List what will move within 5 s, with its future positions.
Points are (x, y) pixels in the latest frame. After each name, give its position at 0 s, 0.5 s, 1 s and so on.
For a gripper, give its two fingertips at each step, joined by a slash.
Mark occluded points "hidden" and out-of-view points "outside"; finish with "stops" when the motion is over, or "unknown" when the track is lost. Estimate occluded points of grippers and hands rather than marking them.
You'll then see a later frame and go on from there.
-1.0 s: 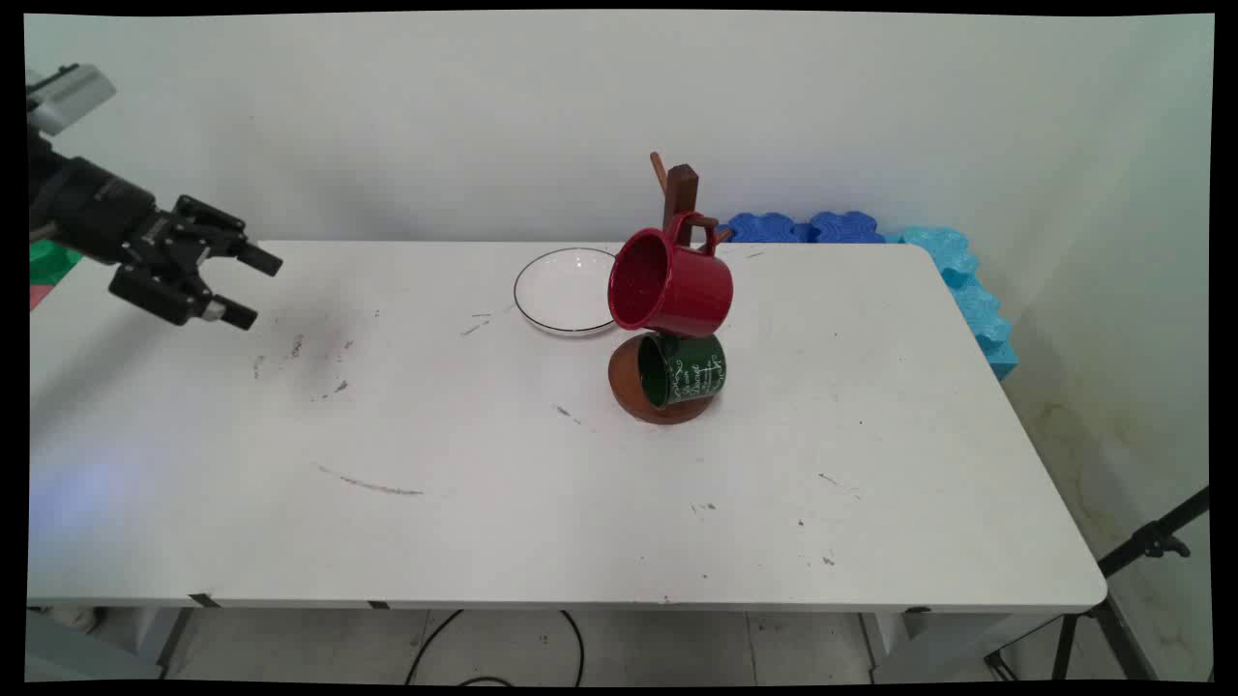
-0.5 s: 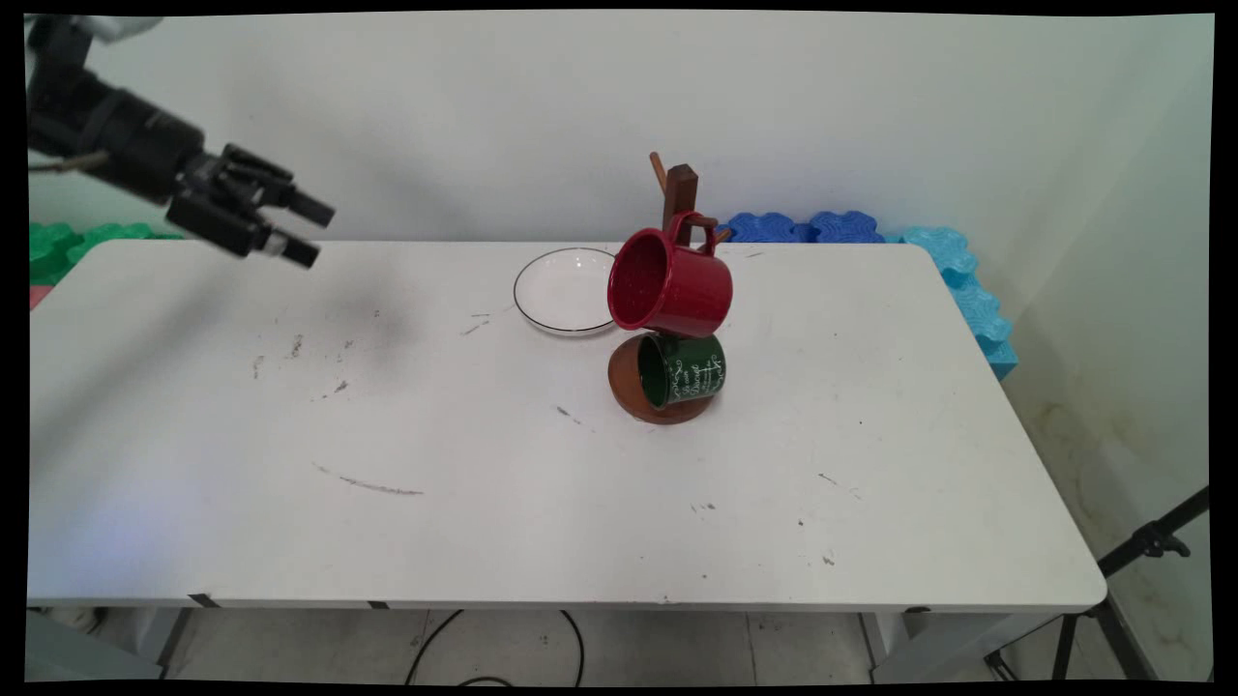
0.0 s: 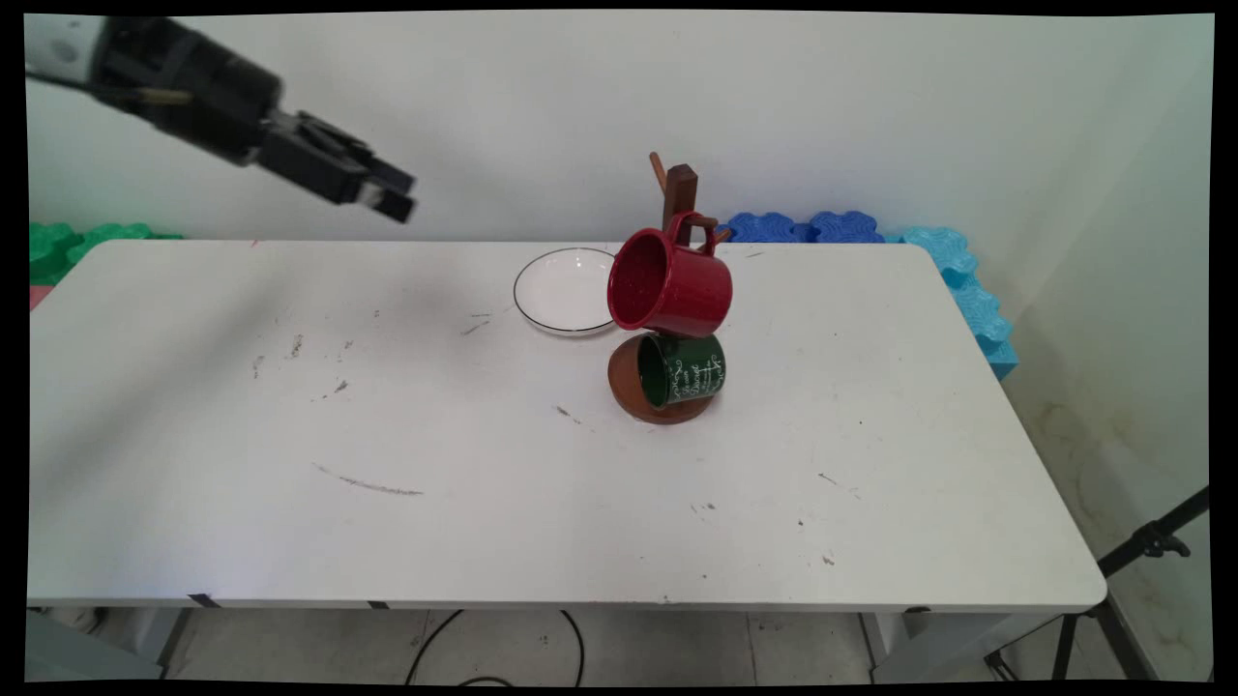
red mug: (671, 278) (671, 278) (671, 278) (671, 278) (671, 278) (674, 277) (681, 275) (682, 263) (659, 259) (576, 278) (475, 307)
black robot gripper: (408, 211)/(412, 186) (547, 226)/(546, 216) (654, 276)/(638, 259) (694, 317)/(673, 292) (722, 336)/(699, 307) (729, 328)/(709, 304) (727, 307)/(718, 298) (732, 297)/(722, 289) (704, 297)/(697, 289) (596, 325)/(596, 314) (482, 359)/(489, 346)

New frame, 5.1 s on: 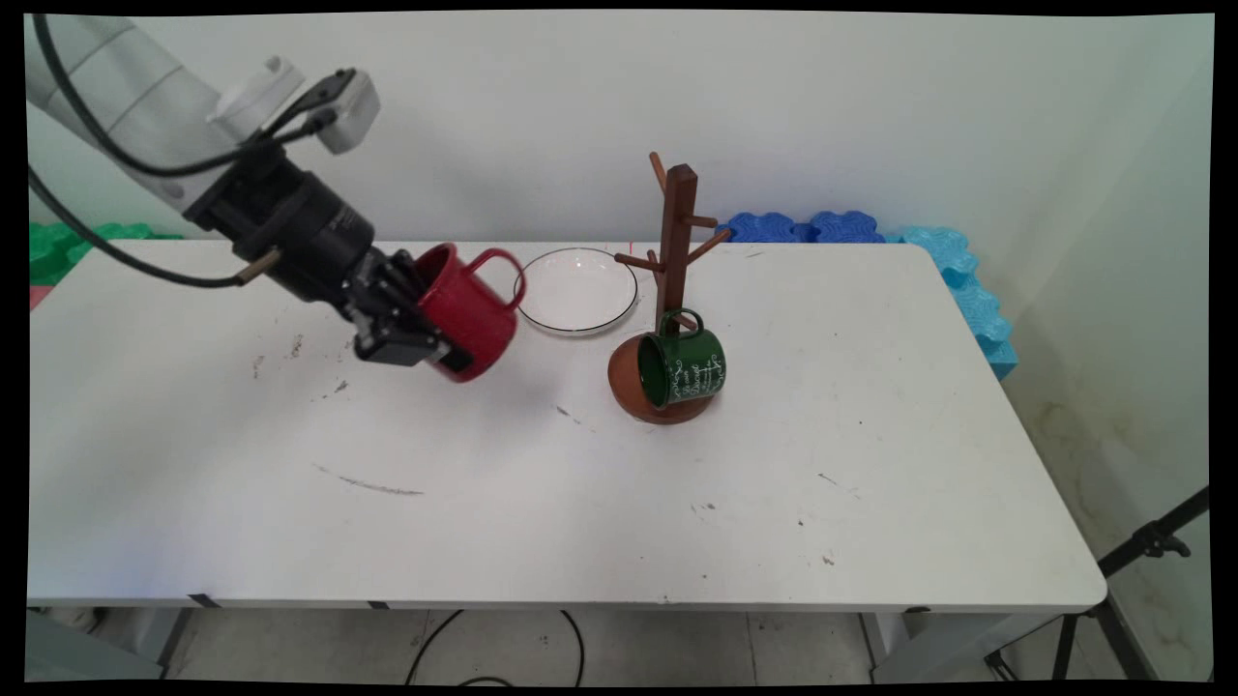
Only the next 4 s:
red mug: (460, 311) (431, 356) (423, 387) (428, 401) (439, 408) (447, 412) (450, 415) (453, 418) (459, 424)
black robot gripper: (466, 363)/(474, 350) (426, 407)/(436, 394) (416, 436)/(425, 422) (422, 450)/(430, 434) (434, 458)/(441, 442) (444, 462)/(449, 446) (448, 465)/(454, 449) (451, 467)/(457, 450) (449, 485)/(467, 438)

